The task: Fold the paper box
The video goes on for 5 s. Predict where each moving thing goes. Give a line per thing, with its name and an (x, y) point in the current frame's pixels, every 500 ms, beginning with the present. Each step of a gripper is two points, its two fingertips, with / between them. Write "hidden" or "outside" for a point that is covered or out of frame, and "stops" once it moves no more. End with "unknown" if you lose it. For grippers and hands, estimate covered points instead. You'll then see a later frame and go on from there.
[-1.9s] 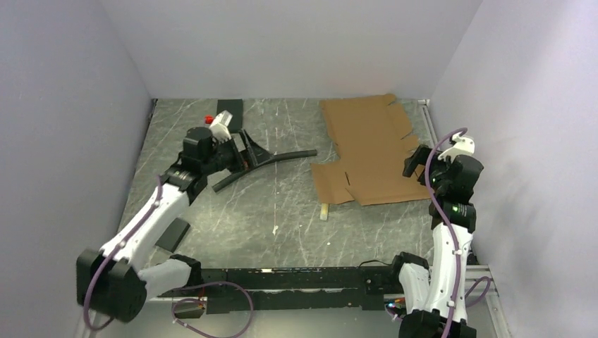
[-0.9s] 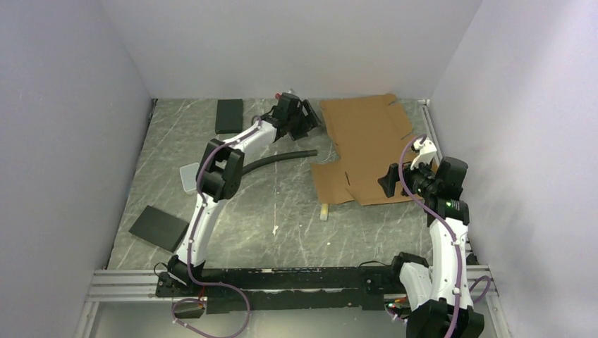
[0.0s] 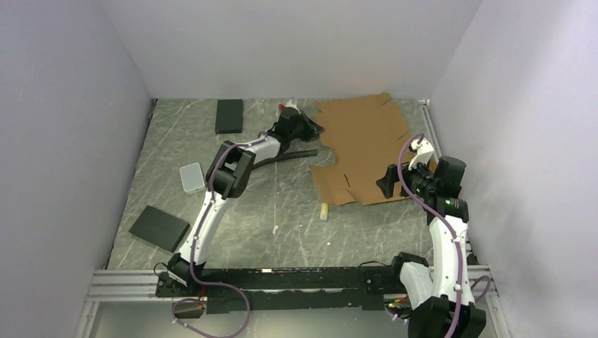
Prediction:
brown cardboard box: (370, 150) (337, 120) (300, 134) (286, 139) (279, 138) (273, 138) (267, 146) (260, 154) (255, 161) (255, 166) (254, 170)
robot's left gripper: (324, 129)/(324, 129) (299, 94)/(299, 94) (254, 130)/(254, 130) (258, 130)/(258, 130) (250, 118)/(250, 118) (238, 125)/(238, 125) (227, 138)/(227, 138) (216, 151)/(216, 151) (222, 151)/(222, 151) (221, 152)/(221, 152) (213, 159)/(213, 159)
robot's right gripper: (378, 181)/(402, 173) (371, 186)/(391, 176) (361, 195)/(373, 180) (348, 190)/(358, 184) (356, 197)/(367, 183) (377, 224)/(375, 203) (374, 202)/(374, 198) (375, 156)/(378, 154) (362, 161)/(375, 154) (344, 196)/(343, 174) (344, 182)/(344, 175)

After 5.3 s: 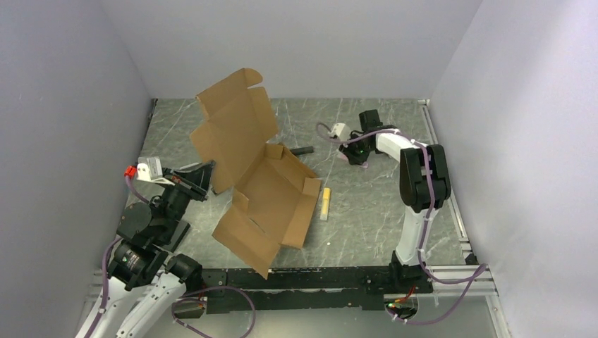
brown cardboard box: (254, 173) (254, 173) (254, 173) (254, 172) (261, 157) (248, 125) (251, 109) (270, 97) (296, 84) (282, 84) (260, 104)
pink marker: (352, 160) (386, 145) (396, 147) stops
green and white glue stick: hidden hidden (384, 149) (376, 153) (367, 153) hidden (367, 153) stops
robot's left gripper: (213, 160)/(213, 160) (213, 160)/(213, 160) (213, 160)/(213, 160) (213, 160)/(213, 160) (218, 145)/(218, 145) (217, 119)/(217, 119) (226, 100)/(226, 100) (246, 79)/(246, 79) (266, 69)/(266, 69) (236, 87)/(236, 87) (208, 145)/(223, 146)
robot's right gripper: (351, 162)/(353, 158) (383, 144)/(387, 142) (390, 148)/(404, 143) (350, 159)/(360, 143) (318, 191)/(327, 190) (316, 170)/(324, 177) (308, 172)/(312, 184) (303, 170)/(304, 181) (304, 150)/(301, 162) (318, 142)/(318, 142) (335, 111)/(336, 111)

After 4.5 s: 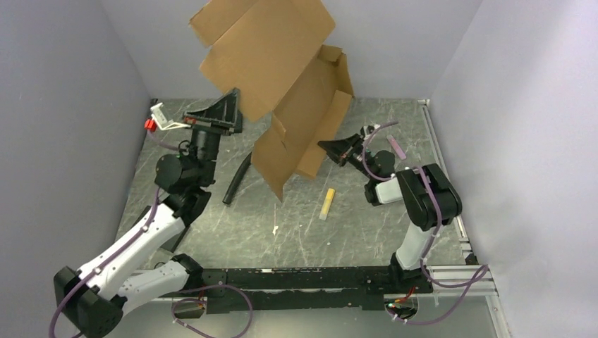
brown cardboard box: (282, 84) (260, 104) (285, 129) (310, 153) (308, 159) (306, 163) (305, 167) (309, 183) (311, 194) stops
yellow marker: (327, 204) (327, 204) (336, 209) (345, 215) (346, 216) (346, 216) (348, 216) (364, 216) (376, 216) stops
green and white glue stick: (367, 153) (367, 153) (367, 153) (367, 153) hidden hidden hidden hidden (375, 151) (381, 150) (384, 149)
robot's left gripper: (236, 88)/(236, 88) (207, 146)/(223, 147) (168, 186)/(192, 196) (214, 154)/(242, 171) (246, 141)/(271, 157) (252, 127)/(278, 136) (249, 126)/(249, 126) (250, 165)/(250, 165) (242, 168)/(242, 168) (238, 167)/(245, 168) (252, 155)/(252, 155)
robot's right gripper: (319, 142)/(319, 142) (336, 110)/(336, 110) (337, 100)/(337, 99) (341, 103)/(341, 102) (331, 111)/(331, 111) (327, 116)/(327, 116) (327, 118)/(327, 117) (313, 133)/(313, 133) (311, 138)/(311, 137) (312, 146)/(312, 146) (310, 146)/(311, 145)

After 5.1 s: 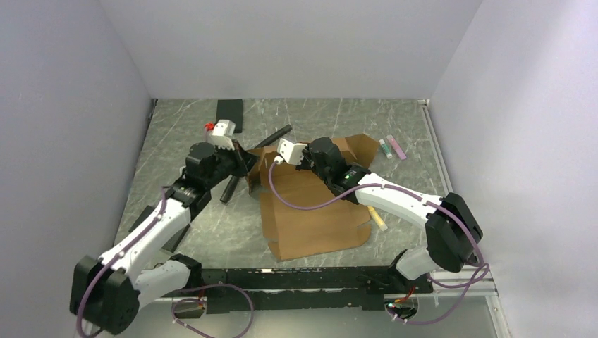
robot's left gripper: (259, 157)/(259, 157) (273, 157)/(273, 157) (272, 154)/(273, 154) (251, 174)/(255, 173) (253, 177)/(254, 177) (264, 175)/(264, 175) (265, 179)/(267, 178) (224, 177)/(246, 173) (221, 168)/(240, 163) (230, 158)/(250, 159) (242, 154)/(259, 164)

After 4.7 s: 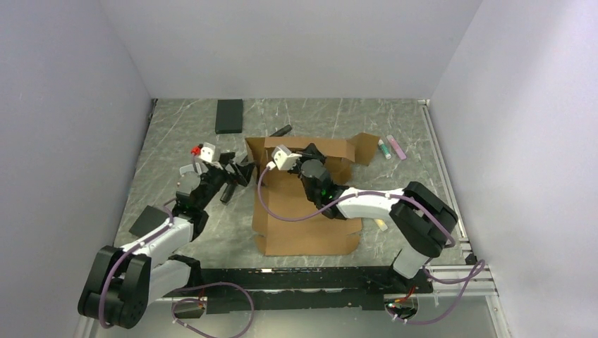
robot's left gripper: (235, 154)/(255, 161) (245, 151)/(261, 161) (258, 146)/(261, 148) (259, 147)/(259, 147) (259, 146)/(259, 146) (252, 140)/(263, 146) (212, 144)/(237, 145) (216, 148)/(239, 151) (227, 150)/(246, 157) (233, 140)/(245, 150) (246, 149)/(254, 160)
robot's right gripper: (309, 145)/(310, 145) (306, 144)/(306, 144) (306, 144)/(306, 144) (302, 153)/(309, 142) (331, 147)/(336, 139) (339, 137)/(340, 136) (342, 137)/(343, 137) (336, 141)/(336, 141) stops

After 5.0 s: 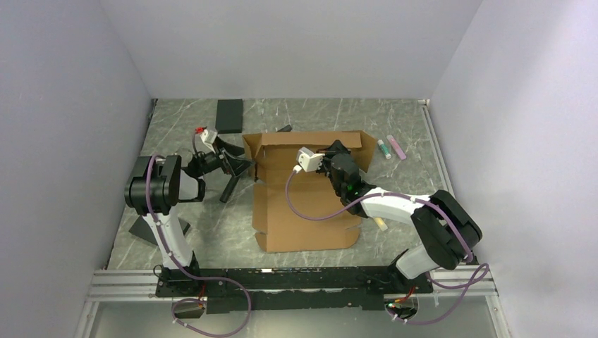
brown cardboard box: (306, 190) (305, 190) (305, 190) (304, 190) (303, 190) (303, 190) (301, 190) (298, 193) (296, 195) (294, 198) (292, 199)
robot's left gripper: (247, 150)/(254, 161) (249, 153)/(257, 163) (252, 152)/(259, 163) (254, 156)/(261, 167) (255, 156)/(267, 167) (258, 163)/(270, 170) (258, 156)/(269, 160) (258, 156)/(258, 156) (259, 159)/(259, 159) (254, 162)/(254, 162) (252, 164)/(252, 164)
robot's right gripper: (335, 142)/(335, 141) (334, 142)/(334, 141) (333, 141)/(333, 141) (332, 141)/(332, 141) (330, 142)/(330, 141) (329, 142)/(329, 142) (329, 143)/(329, 142) (323, 149)/(325, 144) (323, 153)/(333, 135) (356, 149)/(363, 144) (355, 157)/(359, 153)

